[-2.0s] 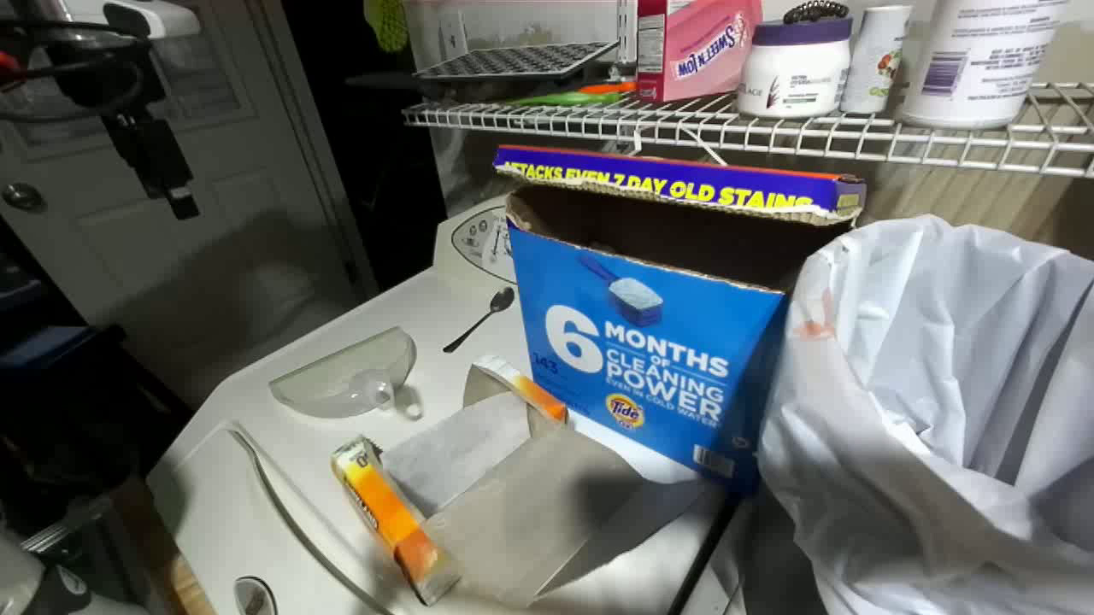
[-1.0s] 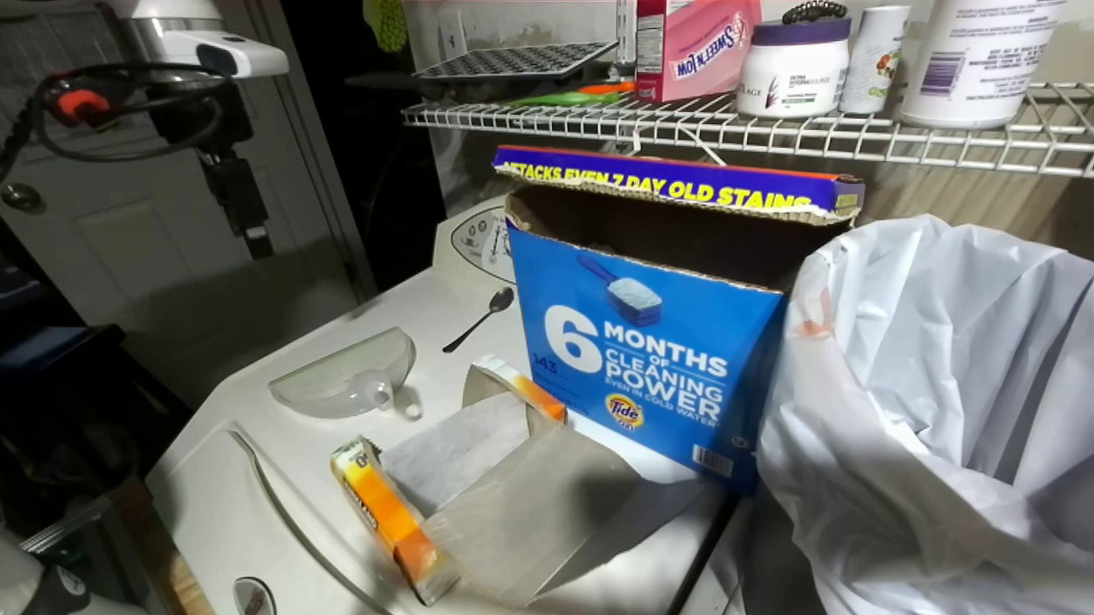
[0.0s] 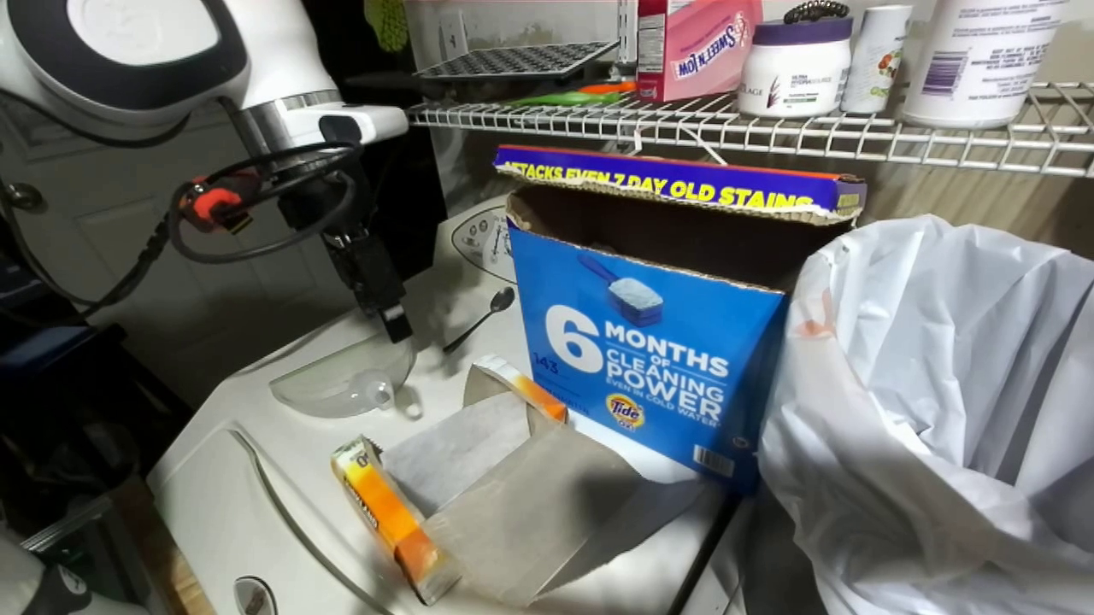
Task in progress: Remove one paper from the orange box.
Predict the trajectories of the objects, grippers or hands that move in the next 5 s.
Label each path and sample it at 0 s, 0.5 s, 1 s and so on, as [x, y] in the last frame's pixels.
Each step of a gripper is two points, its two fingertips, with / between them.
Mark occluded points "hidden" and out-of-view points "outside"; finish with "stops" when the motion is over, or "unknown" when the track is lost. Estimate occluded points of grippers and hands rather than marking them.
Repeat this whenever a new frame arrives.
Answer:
white paper sheet: [455, 453] [455, 453] [455, 453] [455, 452] [455, 451] [451, 436] [437, 390] [424, 314] [404, 283] [404, 285] [435, 303]
gripper: [402, 337]/[379, 318] [423, 368]/[399, 346] [449, 427]/[427, 392] [468, 451]/[451, 418] [484, 433]/[478, 422] [491, 405]/[491, 405] [480, 344]/[480, 343] [448, 270]/[448, 270] [412, 230]/[411, 229] [418, 248]/[417, 248] [460, 259]/[438, 244]

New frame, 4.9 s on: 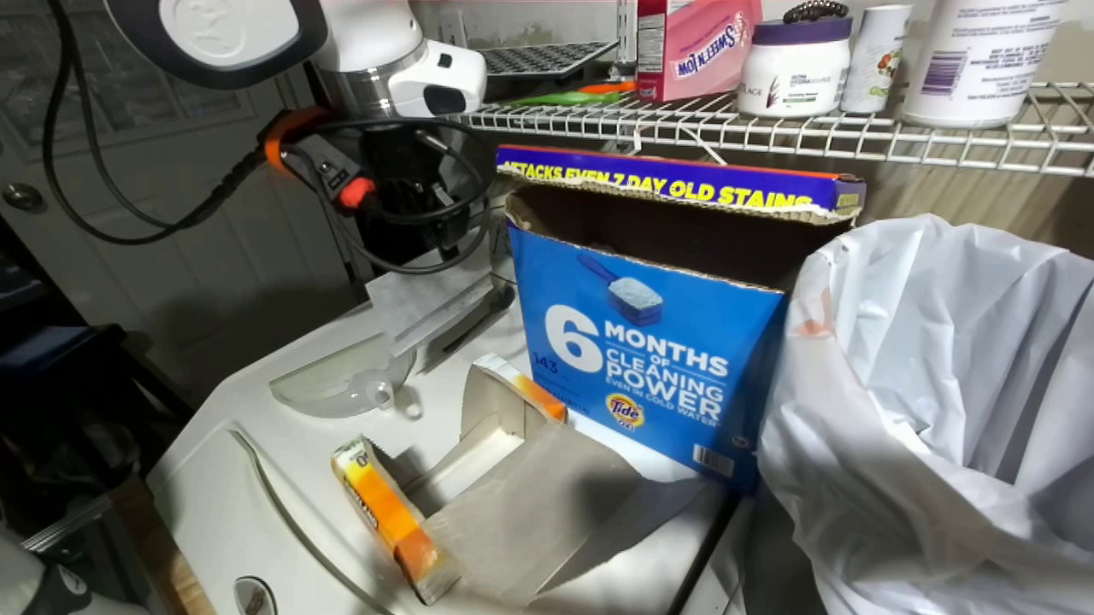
white paper sheet: [436, 297] [434, 320] [437, 319] [424, 324] [454, 304] [466, 295] [465, 299] [465, 304] [452, 312] [406, 328] [359, 344]
gripper: [451, 260]/[436, 248] [451, 270]/[408, 245] [448, 274]/[400, 249] [443, 281]/[392, 264] [482, 252]/[431, 251] [480, 256]/[432, 260] [504, 218]/[464, 240] [492, 227]/[455, 251] [465, 279]/[413, 281] [417, 298]/[361, 279] [362, 298]/[310, 259]

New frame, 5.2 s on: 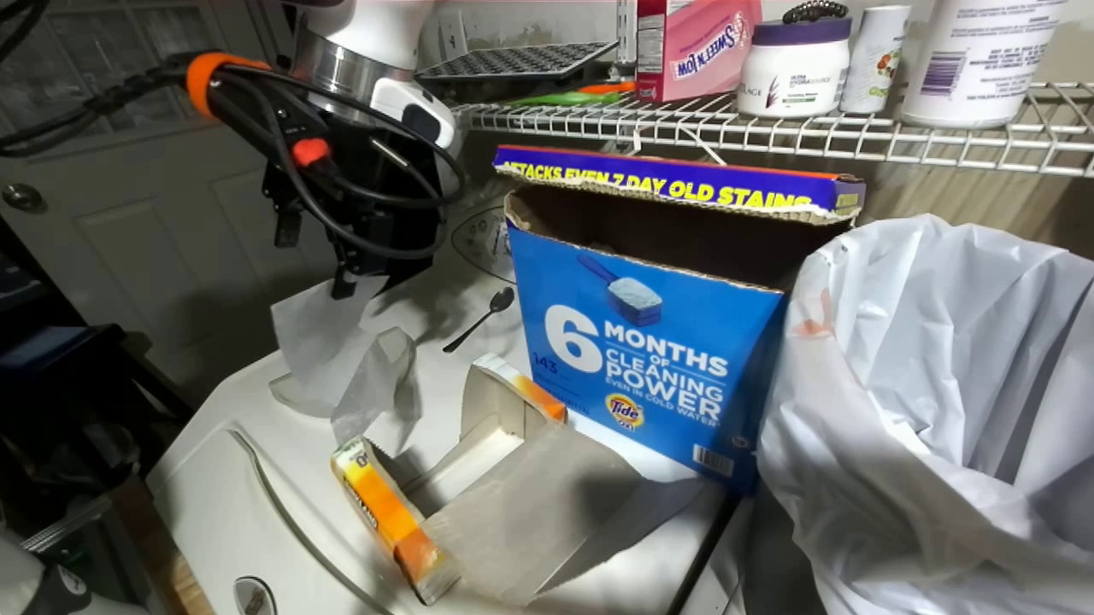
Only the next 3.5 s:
white paper sheet: [340, 350] [350, 358] [360, 366] [374, 367] [406, 352] [426, 364] [436, 373] [431, 376]
gripper: [340, 298]/[289, 252] [289, 290]/[240, 232] [306, 304]/[260, 246] [408, 330]/[357, 296] [450, 336]/[394, 319] [465, 350]/[410, 350] [478, 332]/[429, 350] [474, 312]/[429, 327]

